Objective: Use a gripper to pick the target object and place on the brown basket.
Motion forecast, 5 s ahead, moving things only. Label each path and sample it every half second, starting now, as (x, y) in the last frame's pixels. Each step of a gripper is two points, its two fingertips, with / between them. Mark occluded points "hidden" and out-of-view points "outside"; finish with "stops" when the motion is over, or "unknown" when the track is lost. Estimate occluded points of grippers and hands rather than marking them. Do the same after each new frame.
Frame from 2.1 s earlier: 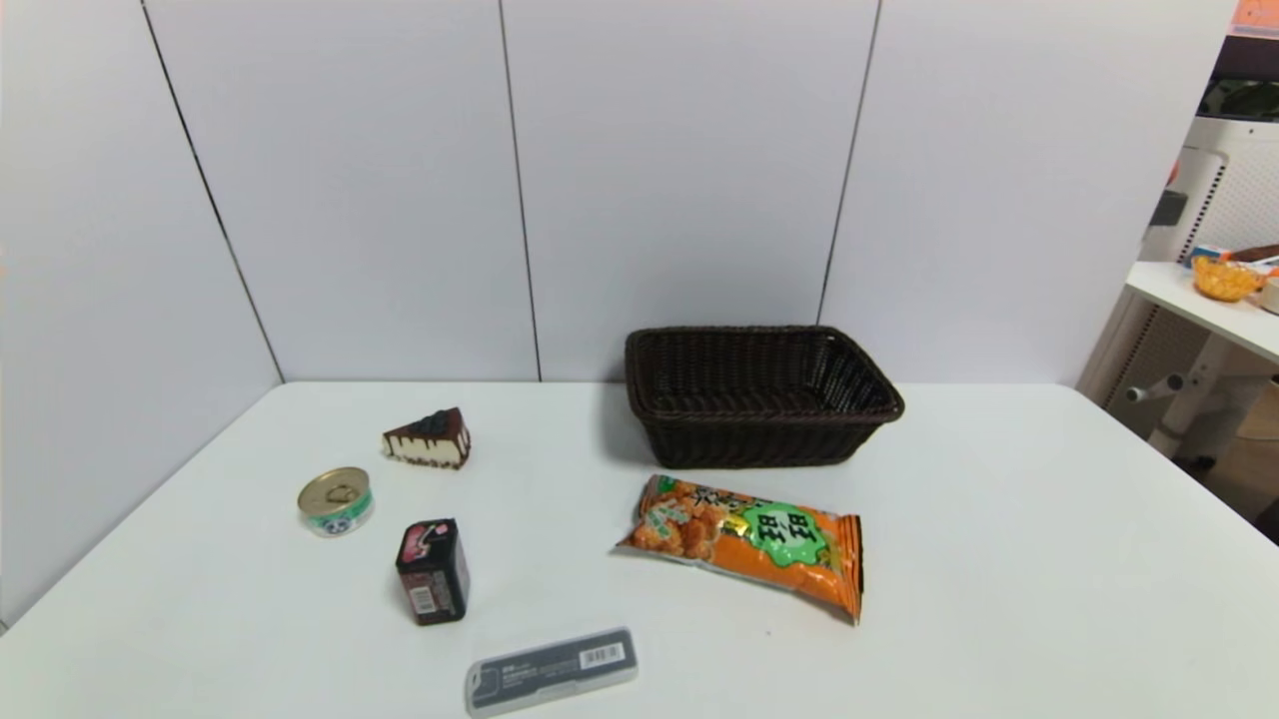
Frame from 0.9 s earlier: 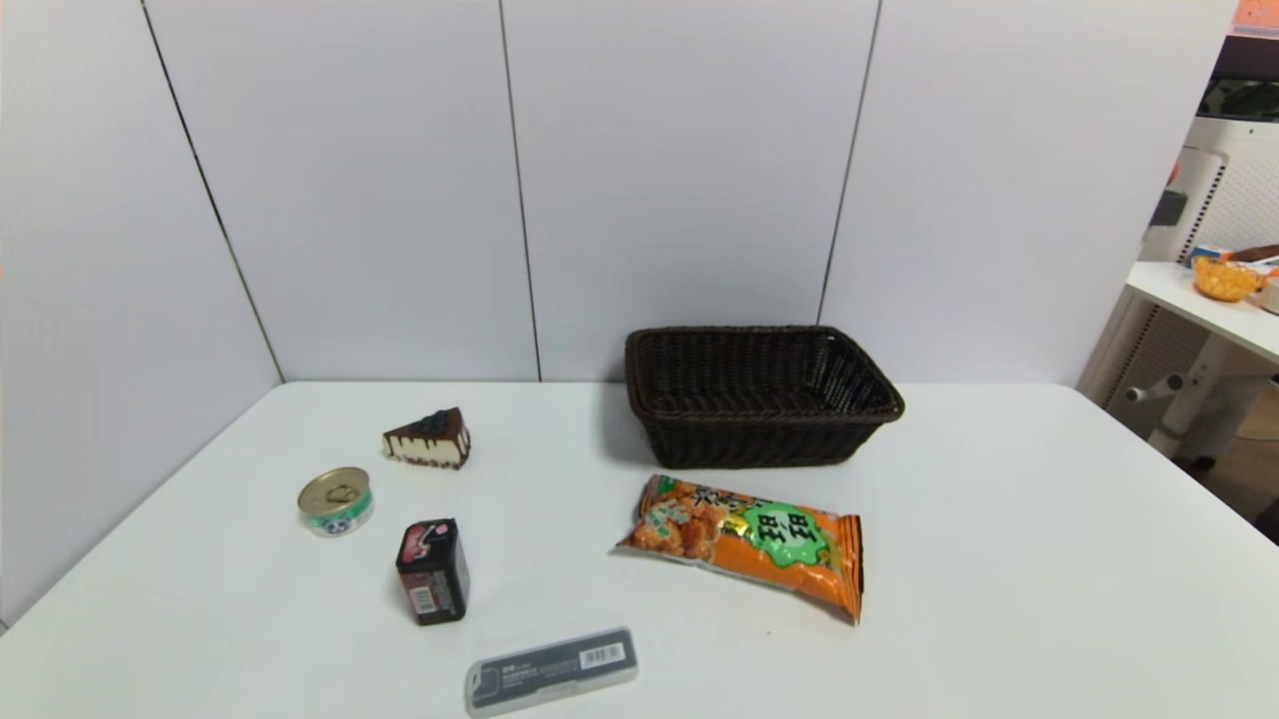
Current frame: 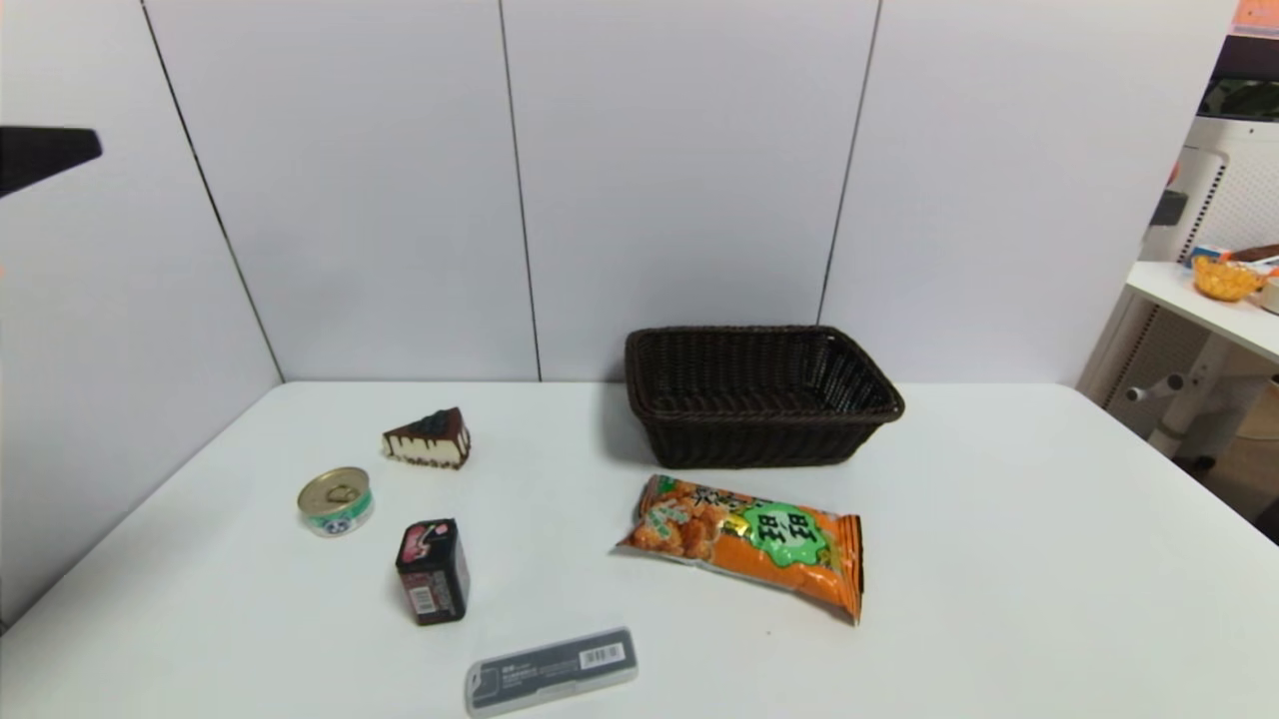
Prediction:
chocolate-topped cake slice: (430, 439) (430, 439) (430, 439) (430, 439) (430, 439) (430, 439) (430, 439) (430, 433) (428, 428) (440, 382) (545, 314)
robot's left gripper: outside/(60, 124) (190, 123)/(299, 133) (327, 237)/(384, 270) (388, 334)/(408, 382) (405, 375)/(416, 426) (420, 387)/(431, 435) (424, 396)/(435, 444) (427, 403)/(435, 440) (431, 416)/(433, 428) (436, 371)/(439, 384) (534, 296)/(538, 312)

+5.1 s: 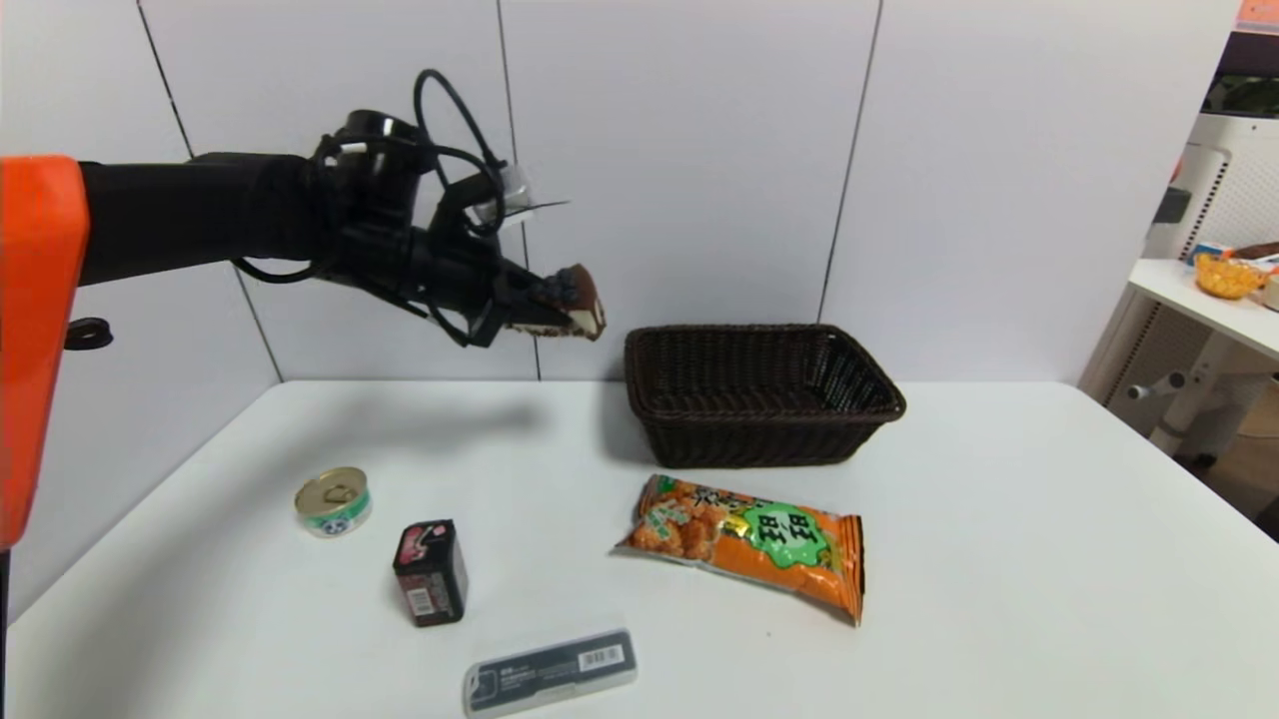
chocolate-topped cake slice: (560, 306) (684, 269) (714, 300) (739, 333) (731, 373) (723, 397) stops
robot's left gripper: (549, 287)/(554, 304) (665, 251)/(676, 266) (725, 302)/(736, 317) (723, 312)/(745, 341) (718, 305)/(753, 352) (705, 262)/(750, 316) (549, 88)/(623, 140) (184, 66)/(304, 111) outside/(102, 435) outside outside

